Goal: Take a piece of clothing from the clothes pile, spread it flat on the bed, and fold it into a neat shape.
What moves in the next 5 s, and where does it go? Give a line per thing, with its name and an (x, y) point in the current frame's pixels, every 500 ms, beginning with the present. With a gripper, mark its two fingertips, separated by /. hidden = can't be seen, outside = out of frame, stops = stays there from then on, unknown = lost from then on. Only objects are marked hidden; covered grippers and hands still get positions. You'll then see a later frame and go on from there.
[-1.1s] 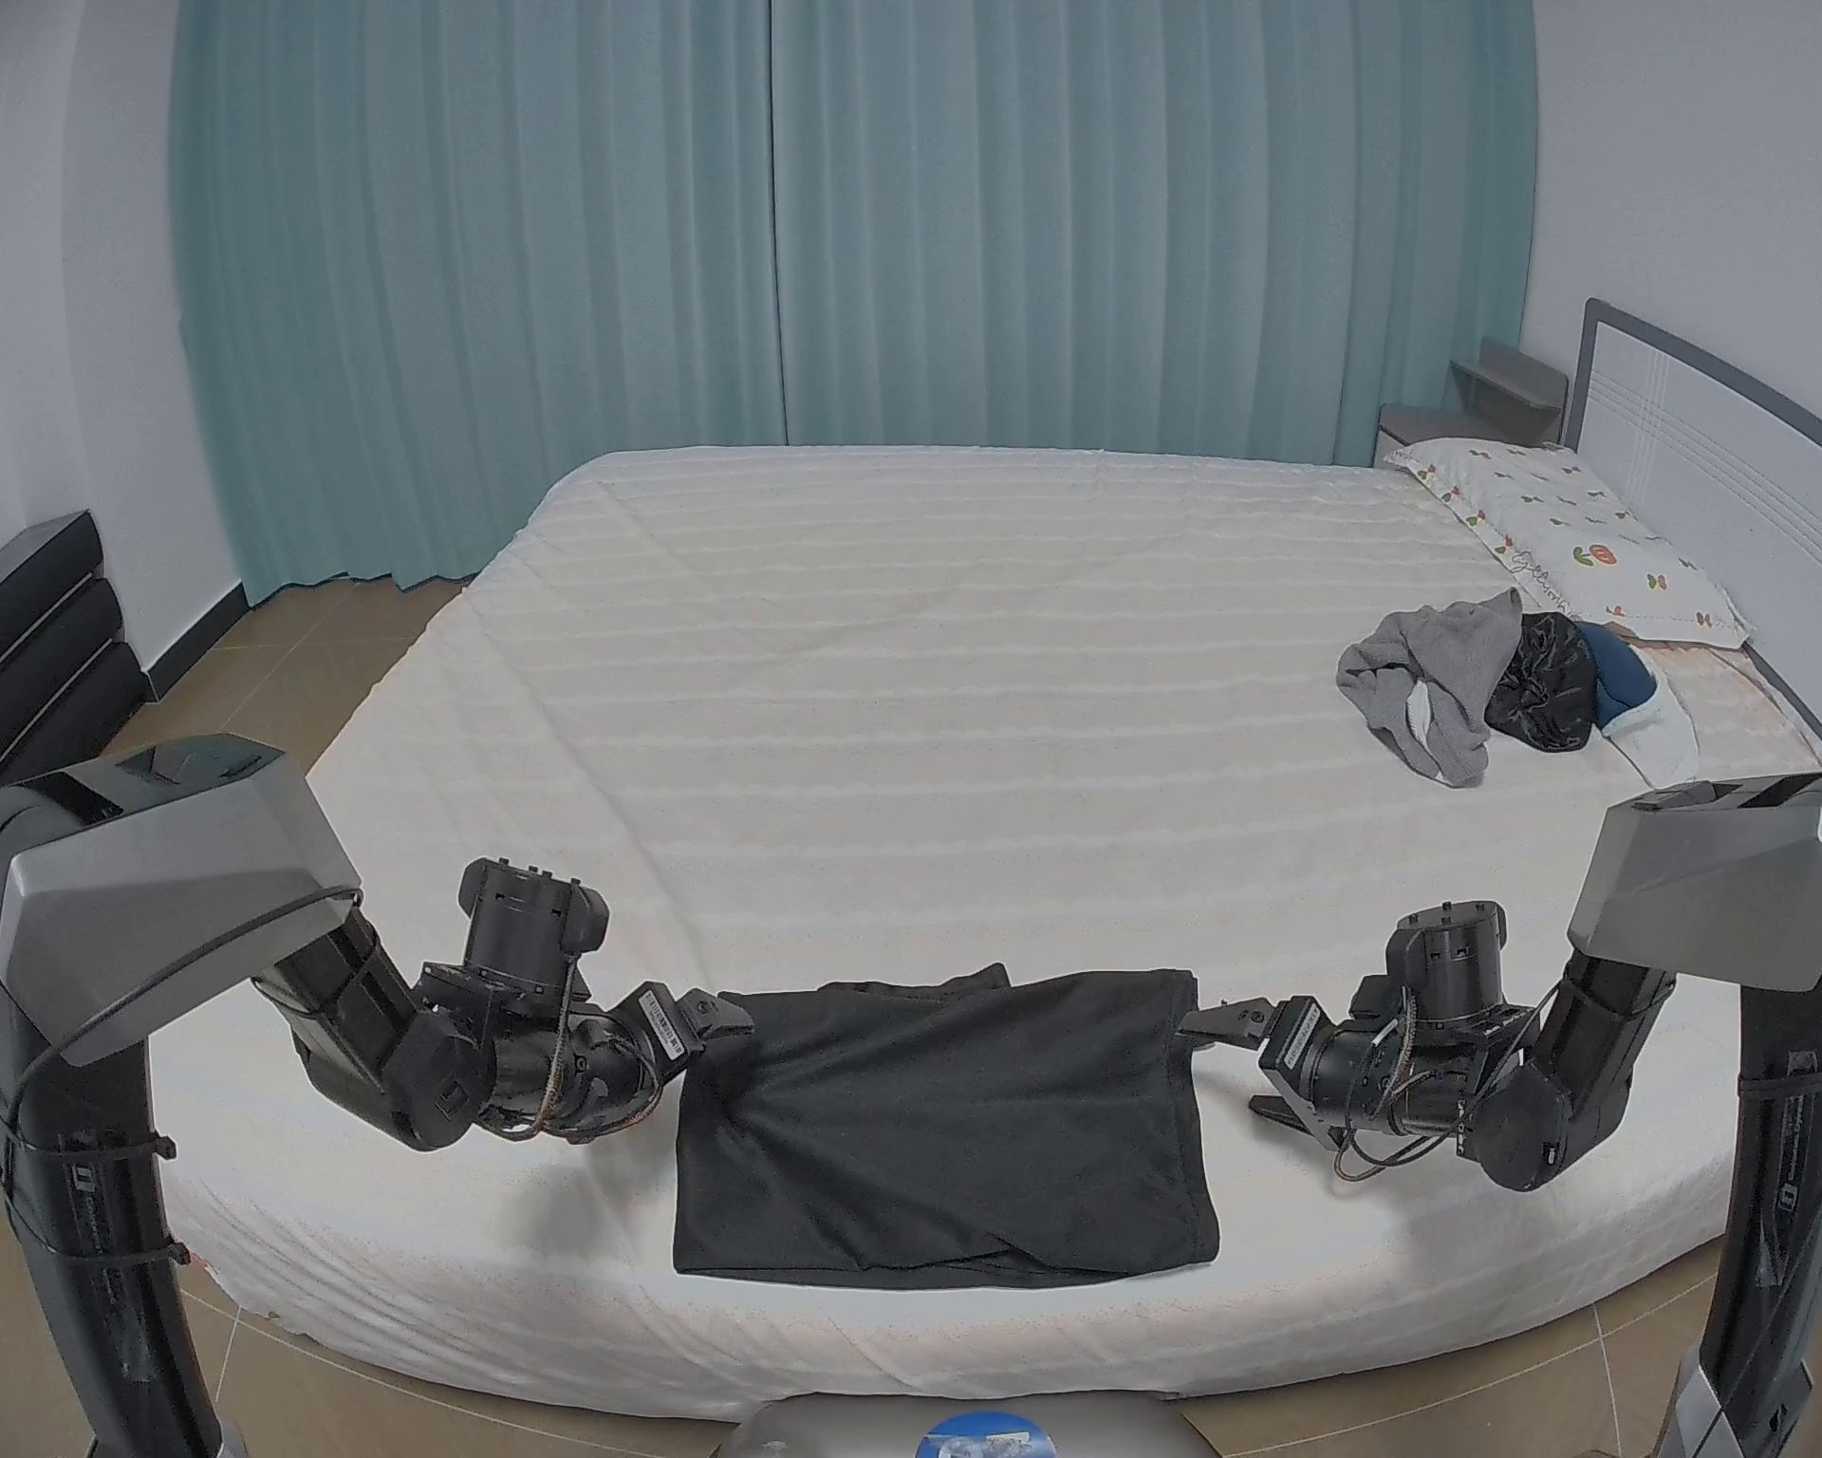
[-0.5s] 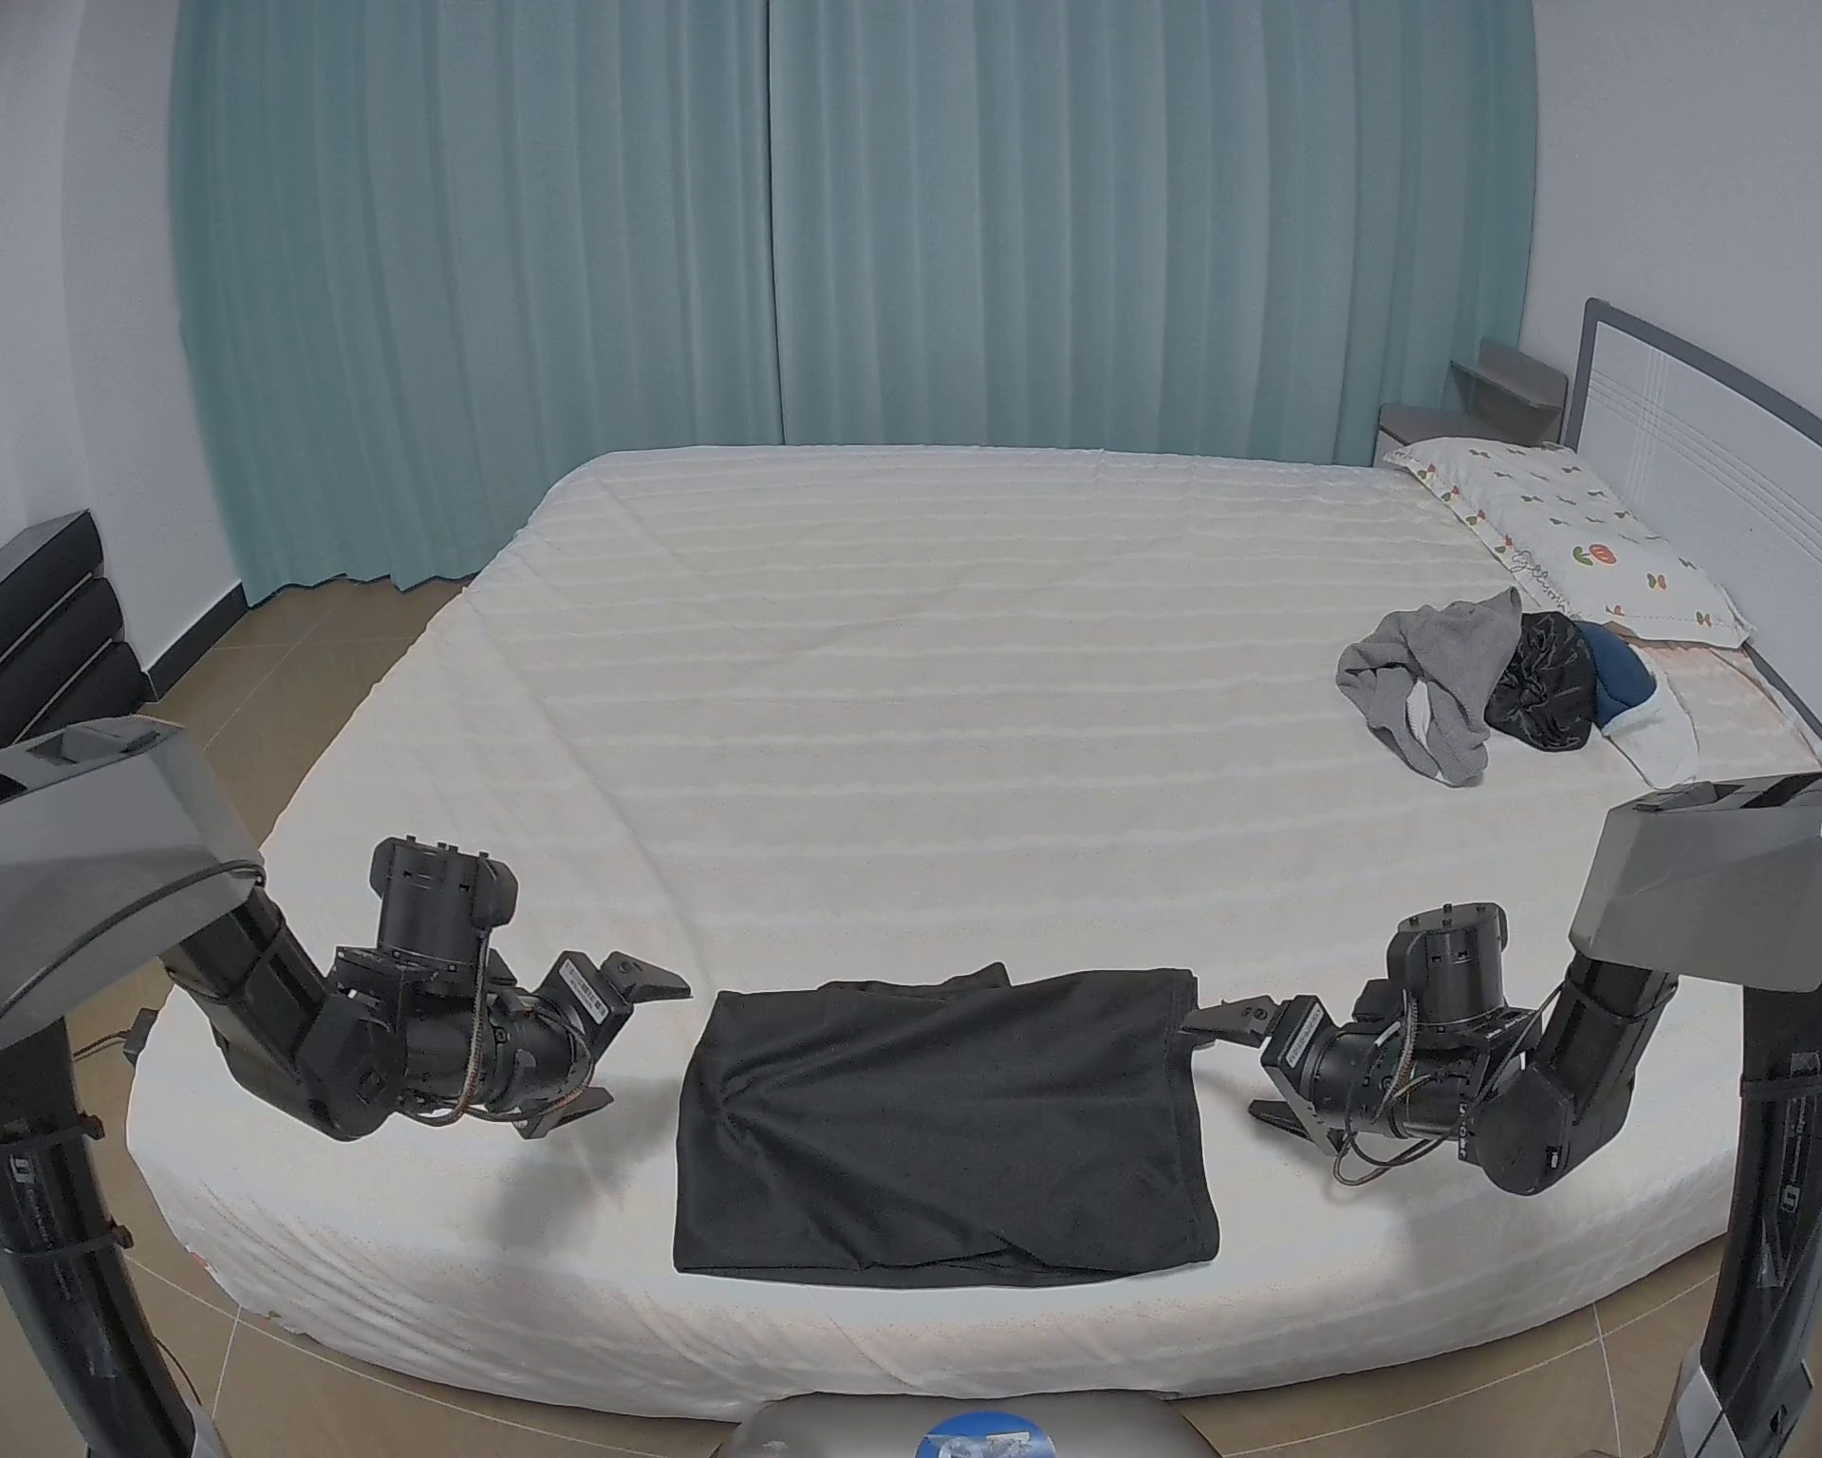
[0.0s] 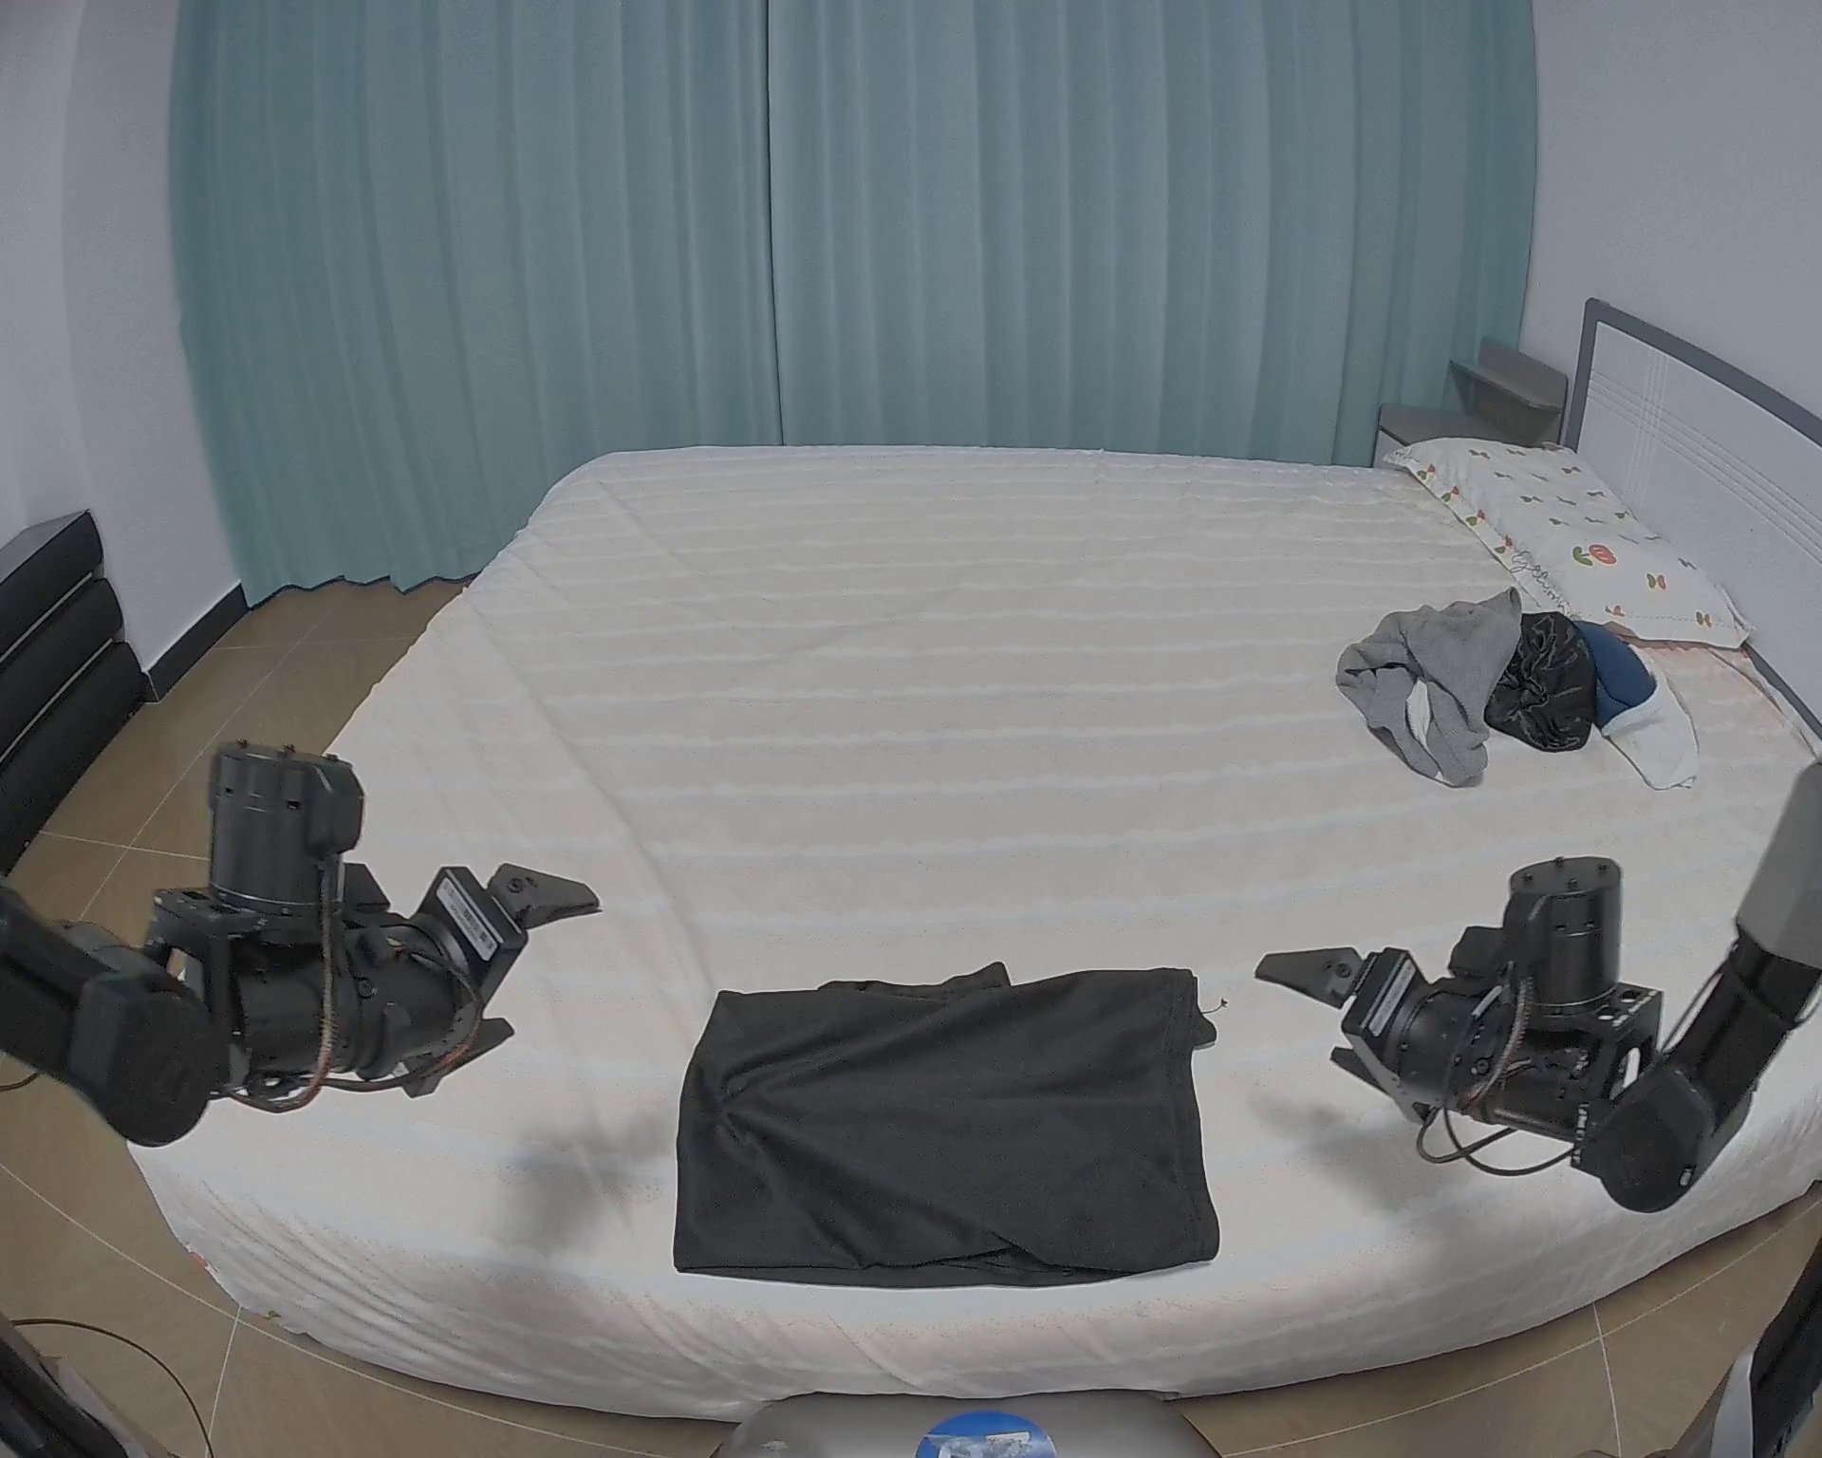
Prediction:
robot's left gripper: (508, 1031)/(591, 910) (230, 934)/(321, 816) (8, 1042)/(69, 977) outside/(12, 1152) outside/(40, 1161) (22, 1192)/(120, 1208) (39, 1189)/(151, 1230) (64, 1211)/(182, 1257) stops
robot's right gripper: (1265, 965)/(1334, 1052) (1502, 913)/(1569, 960) (1634, 1151)/(1700, 1123) (1714, 1192)/(1801, 1120) (1788, 1145)/outside (1763, 1173)/outside (1734, 1202)/outside (1712, 1227)/(1811, 1156) (1728, 1217)/outside (1707, 1229)/(1805, 1161) unknown

